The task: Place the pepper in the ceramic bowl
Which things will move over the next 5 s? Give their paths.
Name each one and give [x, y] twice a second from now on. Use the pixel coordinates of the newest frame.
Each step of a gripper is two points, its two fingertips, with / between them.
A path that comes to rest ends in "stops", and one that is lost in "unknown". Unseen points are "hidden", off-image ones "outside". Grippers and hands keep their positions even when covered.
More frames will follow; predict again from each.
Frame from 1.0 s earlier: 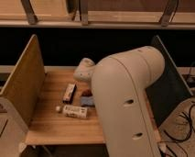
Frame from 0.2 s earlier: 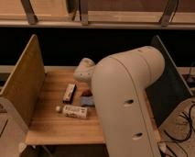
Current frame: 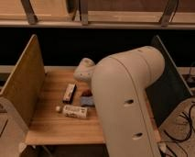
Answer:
robot's right gripper: [96, 95]/[108, 89] [96, 95]/[108, 89] [95, 95]/[108, 89] [86, 86]/[97, 77] [82, 88]/[93, 79] [83, 92]/[94, 83] [86, 93]/[97, 85] [86, 94]/[97, 86] [86, 96]/[96, 89] [86, 97]/[96, 90] [90, 93]/[94, 90]

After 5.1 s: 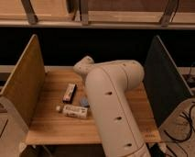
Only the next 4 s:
robot's right gripper: [91, 92]/[93, 91] [91, 91]/[92, 90] [92, 84]/[93, 83] [99, 93]/[99, 92] [104, 113]/[105, 112] [114, 116]/[116, 115] [117, 116]/[120, 115] [112, 120]/[125, 112] [108, 121]/[128, 109]

